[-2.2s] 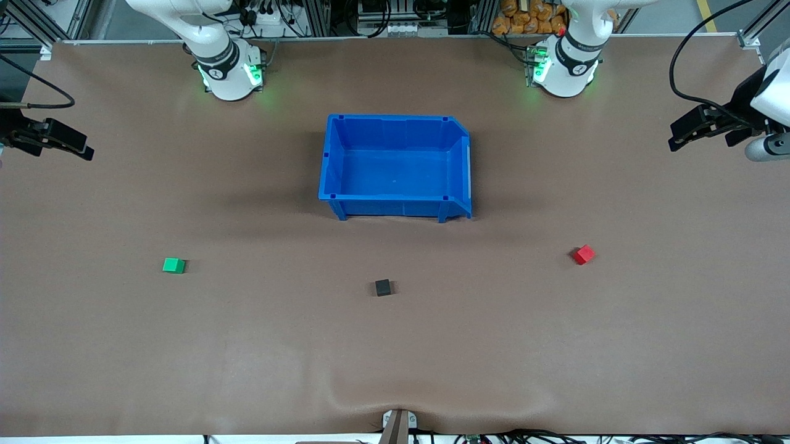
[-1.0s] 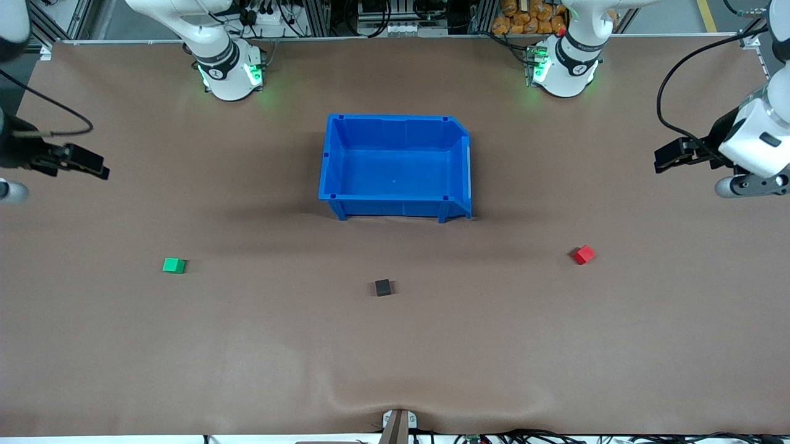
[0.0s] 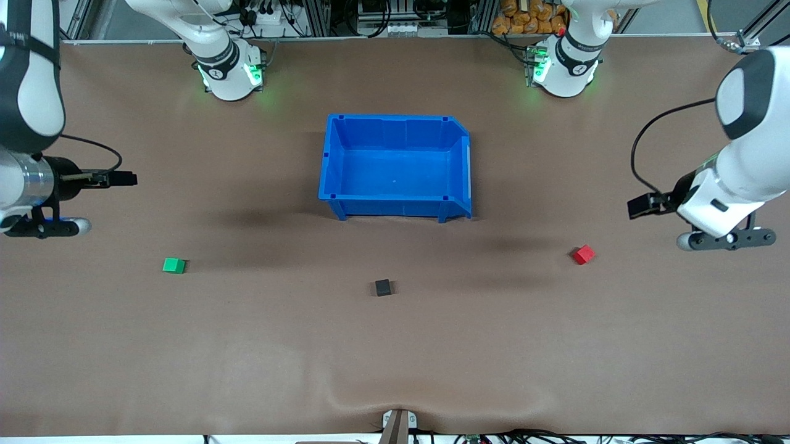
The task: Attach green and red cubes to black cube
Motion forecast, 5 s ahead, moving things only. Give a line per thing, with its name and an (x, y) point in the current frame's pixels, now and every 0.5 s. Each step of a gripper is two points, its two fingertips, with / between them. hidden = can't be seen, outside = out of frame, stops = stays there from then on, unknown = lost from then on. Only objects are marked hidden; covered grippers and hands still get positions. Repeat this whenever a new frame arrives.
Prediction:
left gripper: (136, 184)/(136, 174) (140, 203)/(140, 194) (157, 223)/(158, 213) (168, 245)/(169, 235) (176, 261)/(177, 250) (181, 269)/(182, 256) (182, 269)/(183, 256) (184, 269)/(184, 255) (182, 269)/(182, 255) stops
right gripper: (631, 218)/(628, 202) (607, 237)/(604, 221) (590, 244)/(588, 231) (583, 256)/(580, 243) (587, 260)/(585, 247) (588, 264)/(586, 251) (585, 268)/(582, 255) (581, 273)/(579, 260) (574, 277)/(572, 265) (574, 280)/(571, 269) (579, 283)/(576, 271)

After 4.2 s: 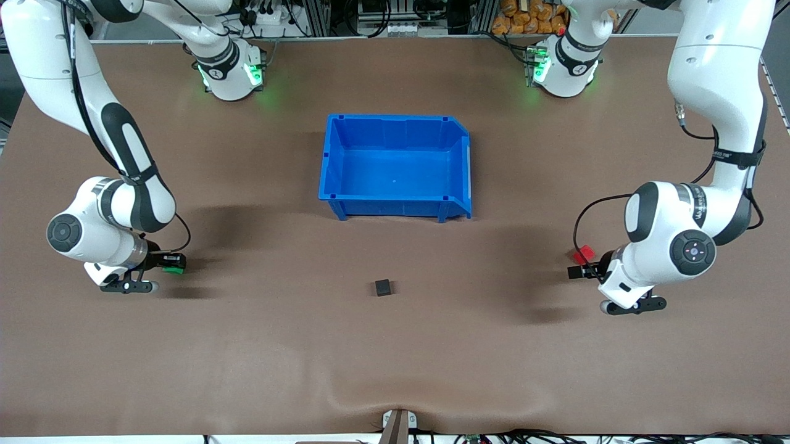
green cube: (174, 265) (176, 268) (178, 271) (186, 279) (202, 293) (211, 301) hidden hidden hidden hidden hidden
red cube: (583, 254) (583, 254) (583, 254) (583, 254) (583, 254) (583, 254) (583, 254) (583, 254) (585, 253) (585, 259) (564, 267)
left gripper: (181, 269)/(181, 255) (181, 273)/(181, 258) (181, 277)/(180, 260) (187, 285)/(188, 268) (200, 300)/(206, 284) (231, 306)/(239, 290) (287, 300)/(292, 284) (342, 295)/(346, 279) (362, 294)/(364, 277) stops
right gripper: (570, 279)/(568, 268) (576, 282)/(573, 270) (582, 284)/(578, 271) (585, 285)/(582, 270) (586, 281)/(585, 264) (586, 277)/(587, 258) (585, 272)/(589, 254) (584, 268)/(591, 250) (584, 265)/(591, 248) (583, 268)/(591, 253) (563, 275)/(570, 261)

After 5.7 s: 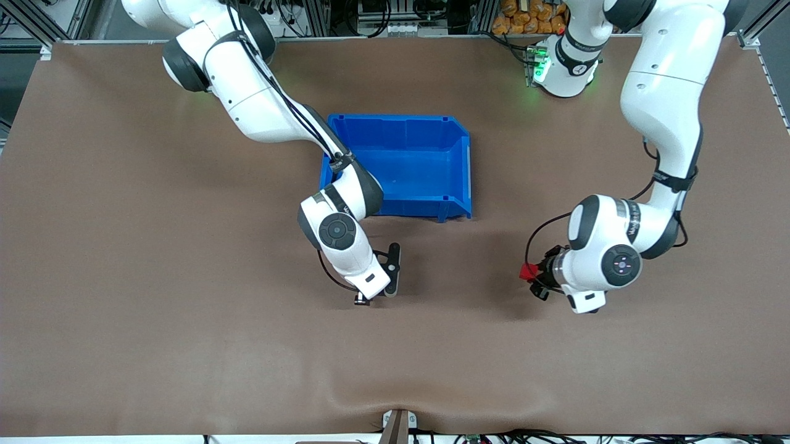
red cube: (528, 271) (507, 278) (476, 282) (439, 282) (414, 286) (402, 290) stops
left gripper: (370, 295)/(373, 277) (367, 298)/(372, 276) (349, 301)/(355, 279) (310, 308)/(305, 288) (220, 334)/(215, 314) (176, 317)/(174, 298) (163, 274)/(162, 256) (142, 241)/(140, 224) (107, 210)/(104, 194) (70, 192)/(73, 181) (61, 175)/(63, 164)
right gripper: (527, 280)/(535, 265) (507, 286)/(512, 271) (475, 291)/(481, 275) (437, 291)/(444, 275) (413, 294)/(419, 278) (402, 298)/(407, 282) (396, 298)/(402, 282) (397, 297)/(401, 281) (399, 292)/(401, 276) (409, 297)/(410, 276) (421, 311)/(422, 291)

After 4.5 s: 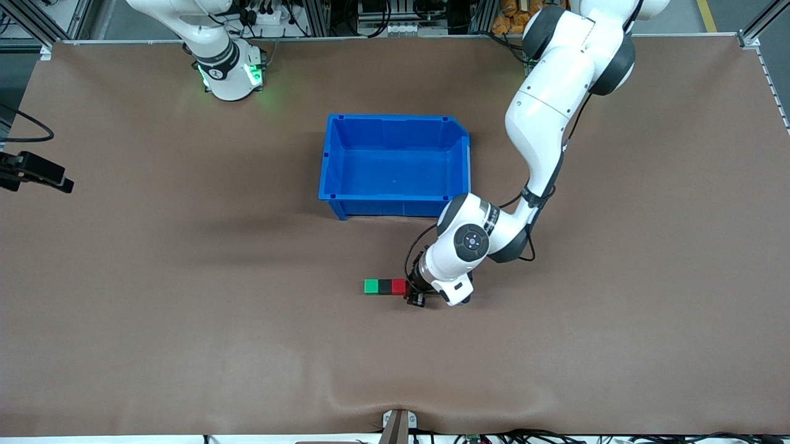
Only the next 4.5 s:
left gripper: (70, 192)/(73, 181) (61, 175)/(63, 164) (63, 166)/(65, 155) (79, 166)/(81, 155) (78, 157)/(80, 144) (80, 158)/(82, 146) (81, 159)/(84, 148) (88, 158)/(90, 147) (96, 156)/(98, 144) (96, 154)/(99, 143)
right gripper: (409, 297)/(410, 276) (421, 311)/(422, 291) (464, 309)/(462, 291) (548, 287)/(537, 271) (609, 218)/(604, 207) (636, 181)/(633, 165) (663, 144)/(663, 122) (671, 126)/(671, 100) stops

